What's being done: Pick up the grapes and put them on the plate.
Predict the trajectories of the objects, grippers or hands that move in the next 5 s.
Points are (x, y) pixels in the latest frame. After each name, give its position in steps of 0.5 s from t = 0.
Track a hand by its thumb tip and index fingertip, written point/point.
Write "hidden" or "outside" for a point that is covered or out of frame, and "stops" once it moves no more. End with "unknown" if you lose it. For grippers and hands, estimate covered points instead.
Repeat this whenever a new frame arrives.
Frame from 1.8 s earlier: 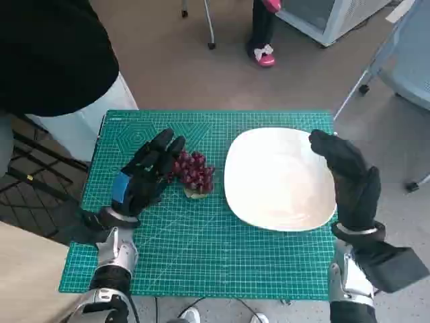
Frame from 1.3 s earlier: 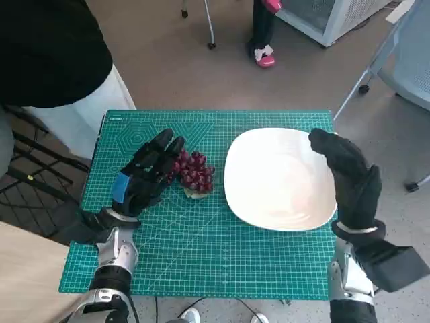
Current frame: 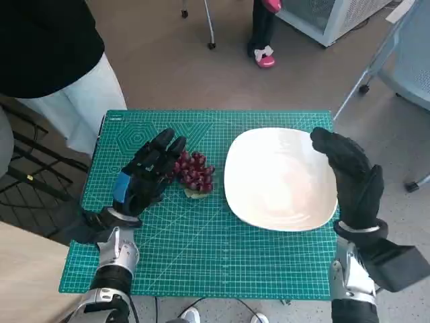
left robot hand: (165, 178)/(171, 131) (172, 179)/(172, 121) (172, 178)/(175, 113) (181, 182)/(190, 124) (189, 186)/(200, 135) (192, 189)/(202, 146) (193, 190)/(203, 149) (193, 189)/(202, 149) (193, 186)/(201, 151) (192, 184)/(199, 153) (192, 184)/(199, 154)

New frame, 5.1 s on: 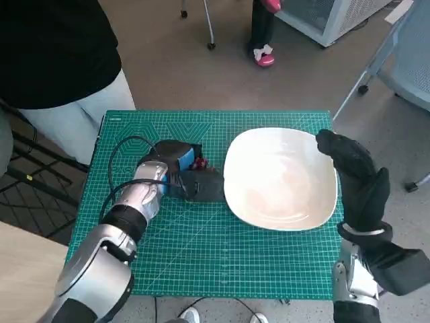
bunch of red grapes: (188, 173) (188, 173) (183, 166) (179, 152) (183, 150) (201, 152) (232, 143) (262, 147) (265, 163) (264, 170) (264, 170)
left robot hand: (192, 184)/(199, 154) (192, 184)/(198, 154) (189, 176)/(197, 145) (187, 160)/(197, 129) (191, 157)/(205, 126) (209, 158)/(225, 129) (242, 147)/(266, 123) (269, 145)/(295, 129) (276, 144)/(303, 135) (276, 145)/(307, 132) (274, 143)/(310, 111)
right robot hand: (384, 170)/(320, 133) (383, 170)/(320, 133) (382, 169)/(319, 133) (380, 169)/(318, 134) (380, 170)/(318, 134) (381, 170)/(319, 133) (389, 175)/(326, 135) (404, 182)/(338, 139) (410, 184)/(346, 141) (412, 184)/(348, 141) (407, 182)/(343, 139)

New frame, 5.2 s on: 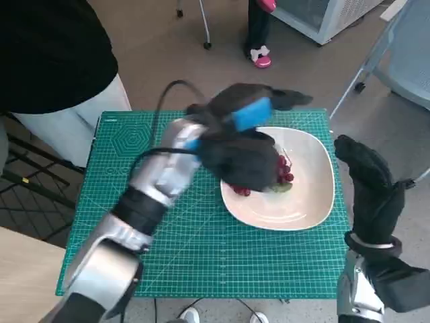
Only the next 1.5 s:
left robot hand: (273, 141)/(311, 100) (234, 130)/(248, 75) (188, 138)/(191, 82) (165, 153)/(167, 98)
right robot hand: (404, 182)/(339, 139) (394, 179)/(334, 137) (386, 174)/(327, 135) (380, 171)/(322, 134)

